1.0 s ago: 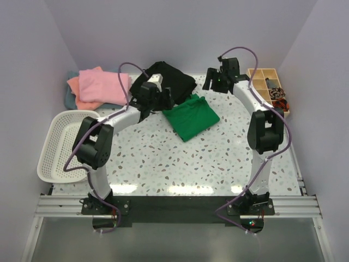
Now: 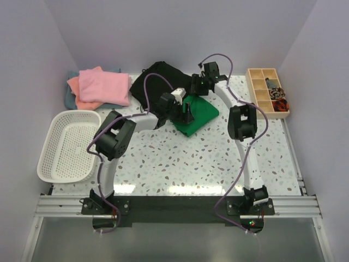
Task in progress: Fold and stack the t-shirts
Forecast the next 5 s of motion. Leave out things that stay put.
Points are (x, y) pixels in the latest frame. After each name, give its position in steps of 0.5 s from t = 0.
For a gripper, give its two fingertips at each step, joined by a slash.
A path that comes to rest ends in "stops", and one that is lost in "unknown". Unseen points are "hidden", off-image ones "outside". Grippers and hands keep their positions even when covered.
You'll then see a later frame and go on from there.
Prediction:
green t-shirt: (195, 115) (194, 115) (192, 116) (187, 127) (182, 147) (181, 149) (181, 149) (181, 149) (181, 149) (180, 146) (179, 141)
robot's left gripper: (183, 116)/(193, 119) (167, 112)/(179, 113) (163, 122)/(175, 122) (168, 135)/(179, 137) (160, 155)/(171, 157) (157, 140)/(171, 143) (160, 134)/(164, 135) (159, 132)/(166, 133) (154, 132)/(166, 133) (162, 132)/(162, 132) (158, 128)/(161, 128)
robot's right gripper: (189, 93)/(197, 94) (202, 92)/(213, 93) (203, 110)/(214, 112) (199, 130)/(200, 131) (195, 155)/(206, 155) (194, 136)/(206, 134) (198, 134)/(200, 134) (199, 132)/(200, 132) (198, 132)/(200, 132) (200, 132)/(200, 132) (196, 124)/(199, 124)

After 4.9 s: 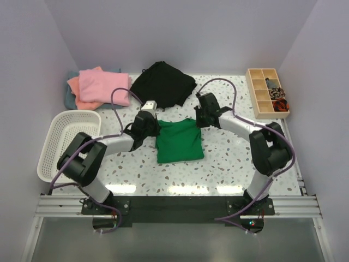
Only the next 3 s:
green t-shirt: (179, 141) (179, 140) (180, 140) (181, 136) (169, 112) (133, 84) (117, 83)
robot's left gripper: (159, 127)/(160, 127) (148, 124)/(163, 124) (150, 140)/(165, 141) (173, 140)/(174, 140) (161, 99)/(161, 99) (117, 67)/(118, 67) (84, 81)/(102, 78)
robot's right gripper: (197, 124)/(198, 124) (200, 116)/(212, 116) (201, 133)/(212, 132) (192, 132)/(202, 132) (195, 135)/(207, 134) stops

